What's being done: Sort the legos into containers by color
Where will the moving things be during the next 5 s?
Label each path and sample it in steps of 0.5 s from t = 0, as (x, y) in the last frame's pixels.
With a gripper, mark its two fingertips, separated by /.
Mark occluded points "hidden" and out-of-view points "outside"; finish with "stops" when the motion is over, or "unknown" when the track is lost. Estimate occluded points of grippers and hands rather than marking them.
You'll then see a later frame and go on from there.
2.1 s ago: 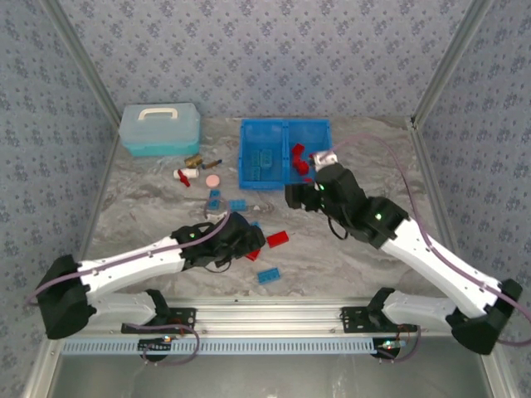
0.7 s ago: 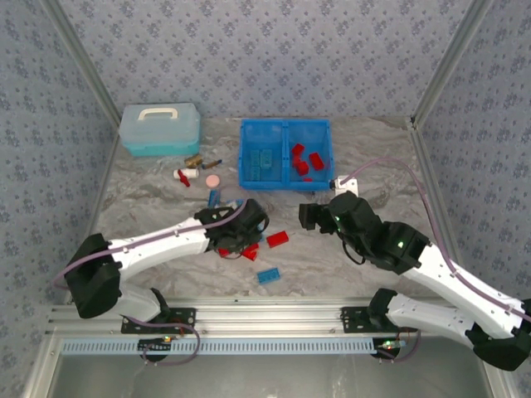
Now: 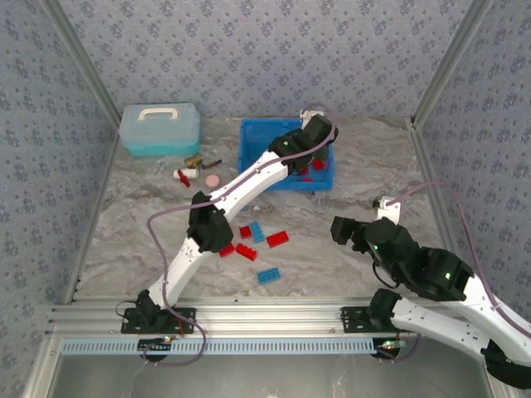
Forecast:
wide red lego brick: (277, 239) (277, 239) (277, 239) (277, 239) hidden hidden hidden hidden (307, 146) stops
robot's left gripper: (309, 142)/(317, 142) (304, 151)/(320, 152) (284, 139)/(309, 145) (224, 205)/(249, 224) (203, 217)/(229, 238) (208, 215)/(233, 236) (209, 221)/(235, 238) (200, 226)/(228, 237) (215, 249)/(242, 239) (235, 259)/(257, 243) (245, 259)/(250, 255)
robot's right gripper: (337, 218)/(370, 222) (338, 221)/(371, 225) (312, 229)/(345, 227) (271, 247)/(298, 235) (269, 244)/(285, 237) (278, 214)/(295, 209) (303, 141)/(319, 142) (298, 136)/(319, 137) (304, 152)/(335, 153) (332, 201)/(363, 207) (334, 205)/(365, 211)

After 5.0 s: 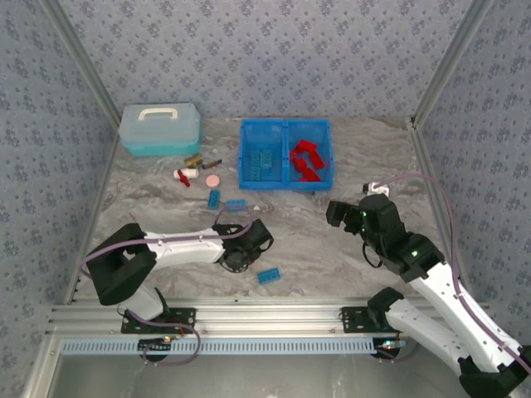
long blue lego brick: hidden (256, 232) (256, 232) (256, 232) (256, 232) (256, 232) hidden hidden hidden hidden (253, 156)
robot's left gripper: (244, 259)/(251, 254) (284, 195)/(289, 194) (315, 160)/(320, 161) (305, 154)/(315, 155) (288, 141)/(307, 143) (214, 184)/(244, 193) (183, 215)/(213, 230) (184, 219)/(214, 234) (187, 217)/(217, 229) (189, 219)/(219, 229) (196, 225)/(227, 232)
robot's right gripper: (334, 205)/(365, 211) (333, 210)/(364, 215) (337, 214)/(368, 220) (336, 218)/(367, 223) (318, 226)/(349, 227) (262, 245)/(291, 236) (248, 245)/(268, 237) (260, 238)/(268, 235) (252, 183)/(261, 180) (256, 146)/(263, 145) (253, 137)/(268, 135)

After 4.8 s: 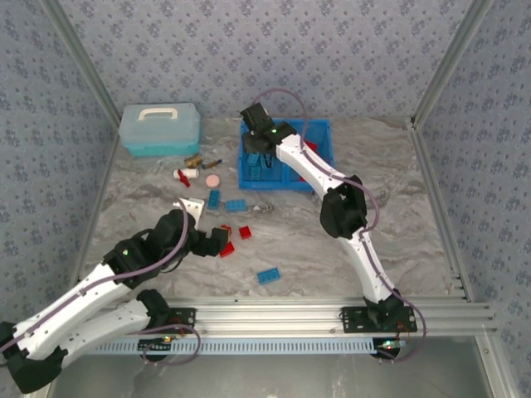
small red lego brick: (245, 232) hidden hidden hidden hidden hidden hidden hidden (293, 170) (293, 170) hidden
robot's left gripper: (193, 224)/(223, 231) (217, 220)/(247, 228) (238, 227)/(260, 233) (242, 231)/(253, 235) (270, 201)/(282, 205) (308, 144)/(318, 148) (306, 144)/(325, 152) (266, 143)/(293, 158) (203, 210)/(230, 231) (193, 219)/(221, 238) (185, 214)/(216, 227)
robot's right gripper: (250, 143)/(264, 141) (266, 172)/(293, 163) (303, 205)/(332, 199) (301, 205)/(331, 200) (313, 203)/(344, 201) (333, 209)/(364, 210) (333, 210)/(365, 211) (290, 246)/(314, 226) (279, 290)/(276, 258) (270, 278)/(269, 271) (261, 199)/(266, 193)

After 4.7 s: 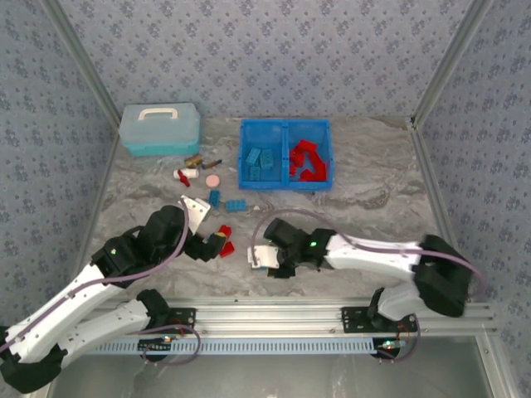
small red lego brick: (224, 233) (224, 233) (224, 233) (224, 233) (224, 233) hidden hidden hidden (302, 174) stops
robot's left gripper: (192, 217)/(220, 235) (182, 214)/(215, 223) (188, 219)/(220, 222) (202, 225)/(230, 230) (215, 227)/(233, 231) (226, 225)/(234, 226) (297, 151)/(306, 153) (303, 153)/(318, 157) (271, 140)/(298, 150) (184, 202)/(218, 208) (159, 215)/(195, 215)
robot's right gripper: (268, 269)/(268, 261) (259, 152)/(266, 150) (255, 158)/(265, 159) (254, 146)/(273, 147) (287, 193)/(315, 189) (292, 192)/(322, 189) (322, 194)/(353, 195) (332, 200)/(364, 202) (299, 214)/(331, 204) (229, 251)/(255, 235) (218, 257)/(239, 245)

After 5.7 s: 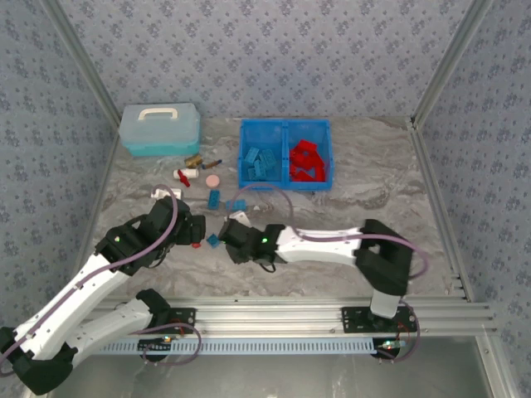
small blue lego brick: (213, 240) hidden hidden hidden hidden hidden hidden (270, 159) stops
robot's left gripper: (162, 220)/(197, 221) (173, 221)/(207, 222) (191, 235)/(222, 238) (206, 238)/(229, 245) (217, 237)/(225, 239) (263, 150)/(272, 151) (260, 146)/(279, 149) (206, 170)/(227, 170) (206, 200)/(225, 199) (212, 198)/(220, 197) (249, 141)/(257, 141)
robot's right gripper: (235, 248)/(247, 242) (310, 165)/(323, 166) (297, 144)/(319, 146) (308, 158)/(337, 157) (315, 167)/(346, 167) (317, 197)/(347, 198) (325, 203)/(355, 204) (318, 204)/(348, 205) (311, 207)/(341, 207) stops

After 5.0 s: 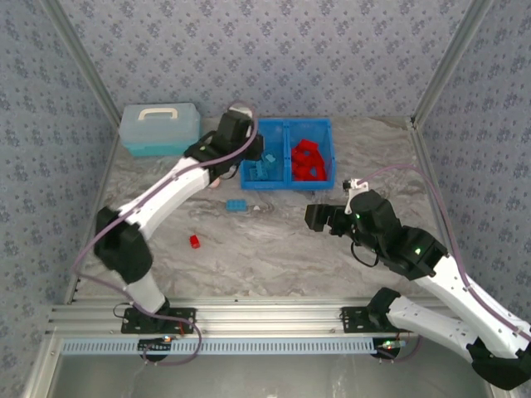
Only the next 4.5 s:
long blue lego brick: (236, 205) (236, 205) (236, 205) hidden hidden hidden hidden hidden hidden (261, 148)
robot's left gripper: (248, 142)/(257, 142) (258, 138)/(277, 139) (220, 138)/(252, 142) (160, 204)/(195, 206) (157, 217)/(191, 216) (157, 217)/(191, 215) (162, 217)/(195, 215) (166, 235)/(199, 230) (174, 249)/(201, 239) (189, 245)/(202, 240)
robot's right gripper: (309, 208)/(339, 209) (315, 211)/(345, 212) (273, 231)/(300, 213) (223, 218)/(238, 193) (226, 215)/(238, 195) (238, 221)/(242, 214) (244, 152)/(252, 148) (254, 155)/(265, 151) (255, 147)/(273, 141) (270, 182)/(292, 173)

